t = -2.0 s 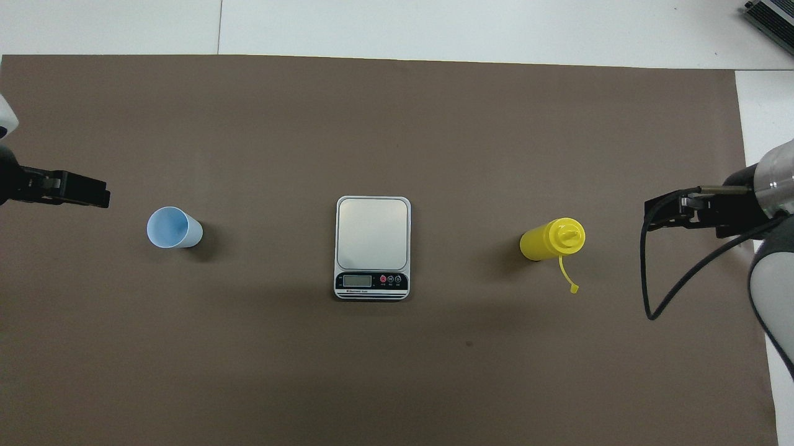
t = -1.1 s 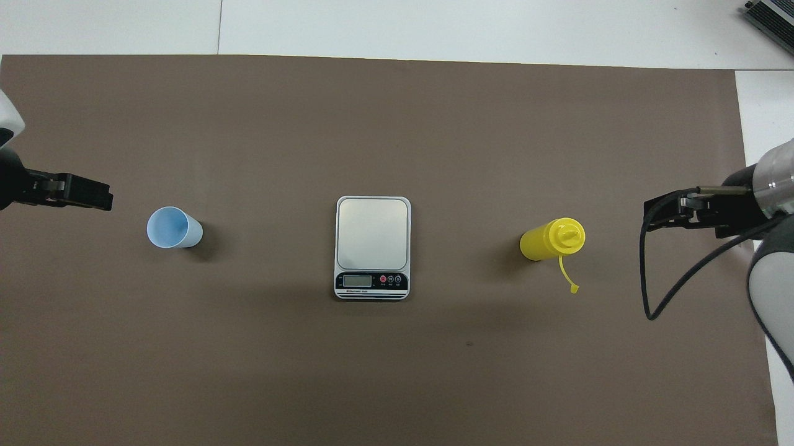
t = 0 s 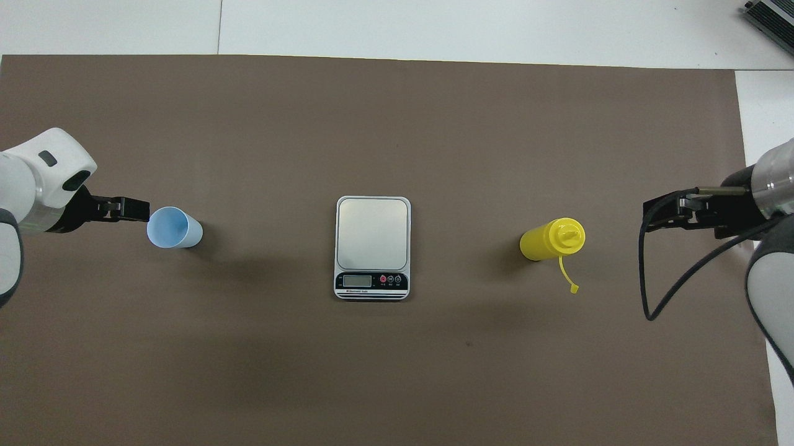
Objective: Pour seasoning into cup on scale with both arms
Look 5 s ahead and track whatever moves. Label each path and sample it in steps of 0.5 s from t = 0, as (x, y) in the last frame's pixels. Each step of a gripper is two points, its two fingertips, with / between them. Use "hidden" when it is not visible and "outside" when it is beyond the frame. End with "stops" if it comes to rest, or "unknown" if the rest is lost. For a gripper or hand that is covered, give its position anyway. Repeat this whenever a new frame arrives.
light blue cup: (174, 228) (174, 228) (175, 228) (174, 220) (171, 203) (199, 182) (280, 179) (352, 198) (368, 214) stops
robot's left gripper: (141, 213)/(86, 213) (155, 218)/(106, 222) (174, 226)/(129, 233) (167, 229)/(149, 232) (153, 209)/(152, 209) (170, 183)/(169, 183) (273, 179)/(271, 180) (339, 205)/(337, 205) (352, 217)/(350, 217) (360, 218)/(344, 221) (330, 186)/(280, 194)

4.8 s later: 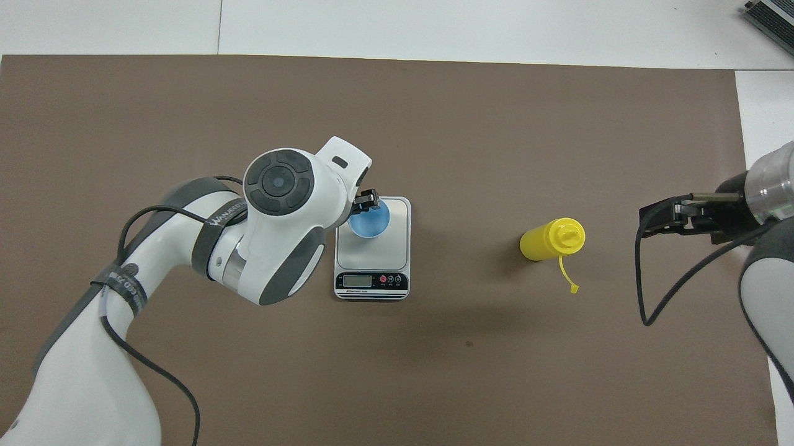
yellow squeeze bottle: (552, 239) (552, 239) (552, 239) (552, 239) (552, 239) (552, 239) (552, 239) (552, 239) (552, 239) (540, 240) (518, 233)
robot's left gripper: (361, 205)/(323, 214) (272, 174)/(218, 179) (180, 185)/(118, 181) (134, 200)/(68, 193) (130, 207)/(63, 199) (129, 208)/(63, 200) (130, 208)/(63, 201) (129, 212)/(63, 205) (130, 212)/(64, 205) (128, 211)/(62, 204) (117, 209)/(48, 202)
robot's right gripper: (712, 235)/(645, 229) (706, 229)/(640, 236) (689, 219)/(636, 246) (670, 207)/(639, 246) (645, 208)/(626, 253) (615, 220)/(601, 264) (589, 233)/(576, 276) (566, 236)/(552, 278) (560, 227)/(542, 268) (544, 226)/(527, 261) (517, 221)/(502, 250)

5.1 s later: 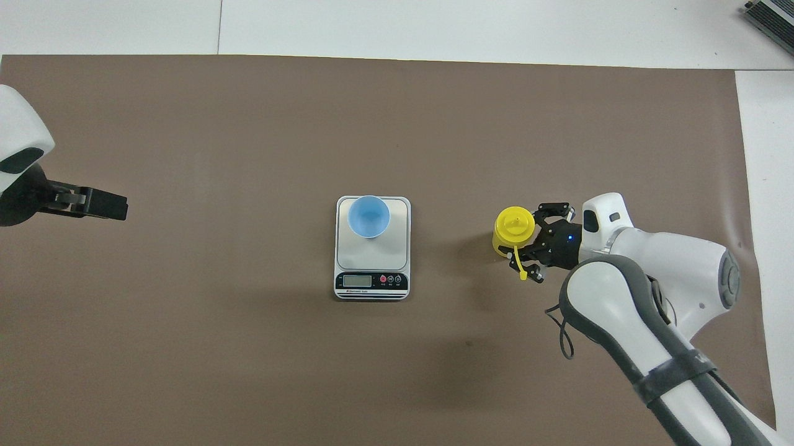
yellow squeeze bottle: (514, 232) (496, 229) (480, 225) (485, 229) (474, 215) (461, 196) stops
robot's right gripper: (516, 219)/(502, 248) (513, 213)/(502, 240) (498, 215)/(487, 243) (492, 214)/(482, 244) (477, 202)/(470, 233) (466, 167)/(462, 197) (461, 176)/(460, 206) (464, 176)/(467, 206) (458, 187)/(462, 216) stops

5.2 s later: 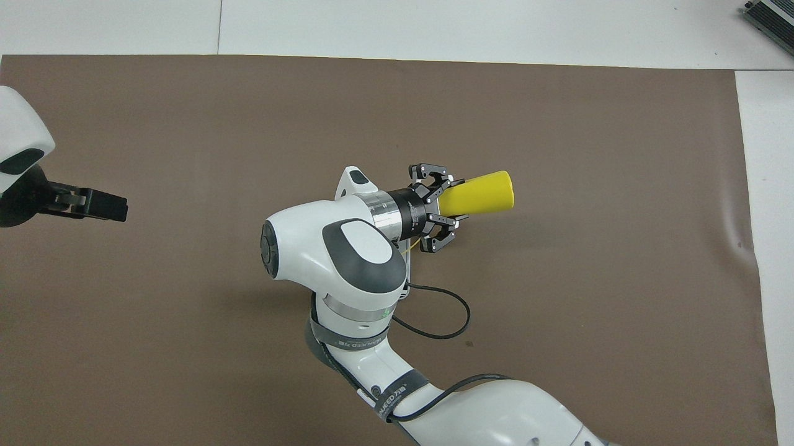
yellow squeeze bottle: (463, 198) (462, 200) (481, 199) (517, 193) (538, 195) (549, 208) (570, 223) (584, 230) (590, 233) stops
robot's right gripper: (460, 181)/(464, 211) (459, 182)/(463, 212) (478, 183)/(475, 214) (538, 187)/(527, 215) (554, 188)/(542, 212) (550, 199)/(539, 220) (577, 207)/(563, 239) (608, 205)/(592, 244) (642, 200)/(627, 242) (689, 192)/(661, 234) (681, 194)/(634, 224)

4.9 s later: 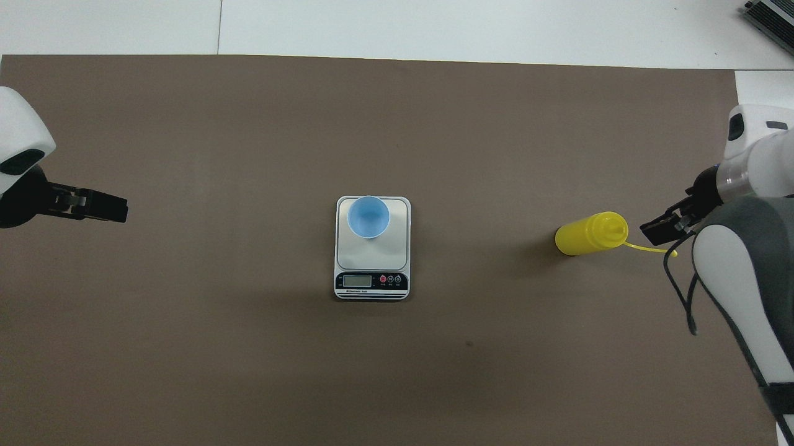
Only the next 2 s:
robot's right gripper: (690, 194)/(649, 229) (675, 198)/(616, 208) (679, 207)/(617, 203) (684, 206)/(622, 201) (689, 211)/(625, 206)

